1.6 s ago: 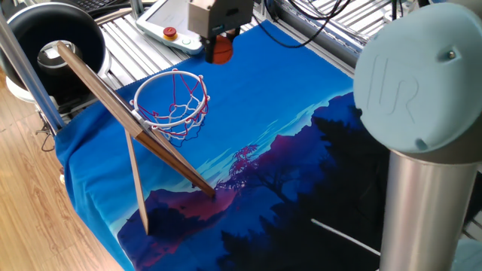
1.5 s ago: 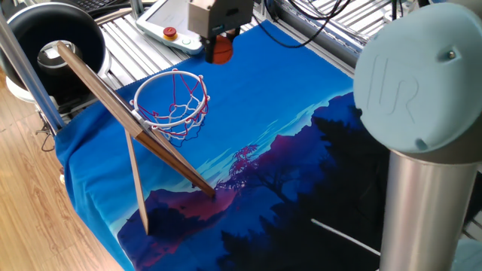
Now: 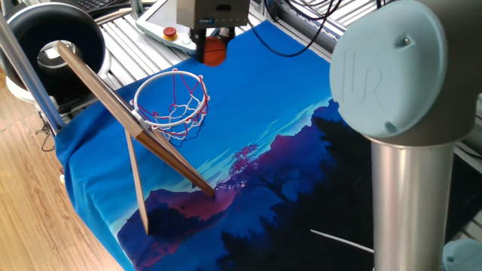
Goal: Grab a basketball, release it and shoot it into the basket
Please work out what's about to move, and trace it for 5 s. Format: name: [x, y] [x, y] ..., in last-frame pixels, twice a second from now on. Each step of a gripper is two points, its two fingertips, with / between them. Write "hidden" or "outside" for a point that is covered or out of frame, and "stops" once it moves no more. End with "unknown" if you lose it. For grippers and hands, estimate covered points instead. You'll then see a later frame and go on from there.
small orange basketball: [213, 52] [226, 47] [205, 64] [175, 99] [181, 116] [225, 50] [256, 12] [262, 16] [265, 17] [267, 17] [269, 18]
gripper: [211, 61]/[213, 61] [231, 55]/[233, 54] [207, 63]/[215, 63] [188, 61]/[200, 63] [192, 59]/[201, 61] [204, 62]/[221, 62] [226, 61]/[239, 55] [235, 59]/[244, 51] [240, 59]/[247, 49] [248, 63]/[251, 58] [247, 73]/[250, 67]

